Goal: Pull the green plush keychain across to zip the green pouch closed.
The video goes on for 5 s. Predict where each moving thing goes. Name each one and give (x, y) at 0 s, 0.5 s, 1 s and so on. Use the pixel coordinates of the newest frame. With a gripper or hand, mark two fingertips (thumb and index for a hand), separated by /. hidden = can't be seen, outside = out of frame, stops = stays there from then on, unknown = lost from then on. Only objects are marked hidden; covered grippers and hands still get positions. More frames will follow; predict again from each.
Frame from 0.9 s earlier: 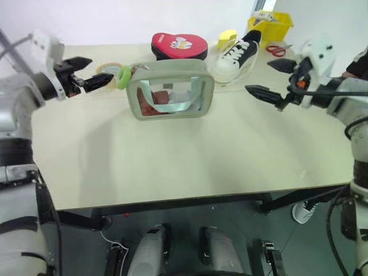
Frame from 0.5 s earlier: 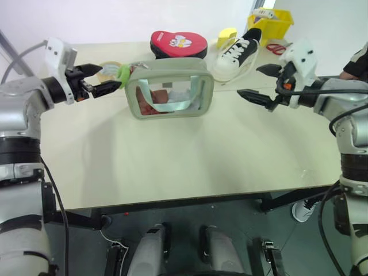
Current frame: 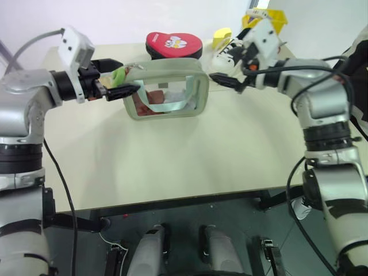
green pouch with clear window: (166, 89) (162, 91) (160, 90) (164, 105) (168, 109) (167, 111) (168, 110) (168, 110) stops
green plush ring keychain: (119, 78) (116, 79) (114, 78) (115, 96) (118, 101) (117, 101) (118, 101) (117, 98) (117, 95) (122, 79) (148, 85)
left gripper: (123, 64)/(141, 87) (121, 74)/(139, 95) (116, 74)/(135, 95) (119, 74)/(138, 96) (108, 91)/(124, 114) (99, 88)/(117, 111) (93, 92)/(112, 110) (102, 93)/(115, 105) (112, 94)/(117, 99) (124, 81)/(125, 83) (137, 79)/(149, 99)
right gripper: (226, 52)/(209, 75) (198, 70)/(187, 89) (189, 75)/(184, 84) (197, 93)/(194, 100) (202, 95)/(198, 102) (201, 96)/(197, 115) (213, 80)/(206, 110) (211, 86)/(206, 107) (210, 92)/(206, 103) (208, 96)/(205, 101) (207, 96)/(204, 101)
human hand: (333, 82)/(329, 86) (330, 85)/(325, 86) (328, 86)/(323, 88) (327, 87)/(323, 89) (325, 86)/(321, 87) (325, 90)/(321, 91) (330, 87)/(326, 89) (330, 87)/(325, 89) (329, 87)/(325, 89) stops

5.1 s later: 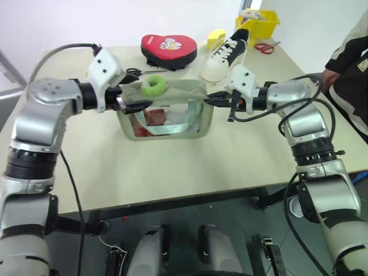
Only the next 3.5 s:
green pouch with clear window: (164, 110) (165, 110) (166, 109) (167, 109) (168, 110) (169, 110) (172, 110) (175, 110)
left gripper: (140, 79)/(154, 102) (118, 94)/(132, 114) (128, 108)/(129, 110) (128, 109)/(130, 111) (129, 110)/(131, 112) (130, 110)/(132, 112) (133, 110)/(135, 111) (136, 109)/(137, 111)
right gripper: (207, 95)/(204, 101) (207, 95)/(204, 100) (207, 95)/(204, 101) (186, 91)/(183, 100) (165, 86)/(162, 100) (155, 87)/(153, 96) (183, 98)/(181, 105) (210, 110)/(208, 114)

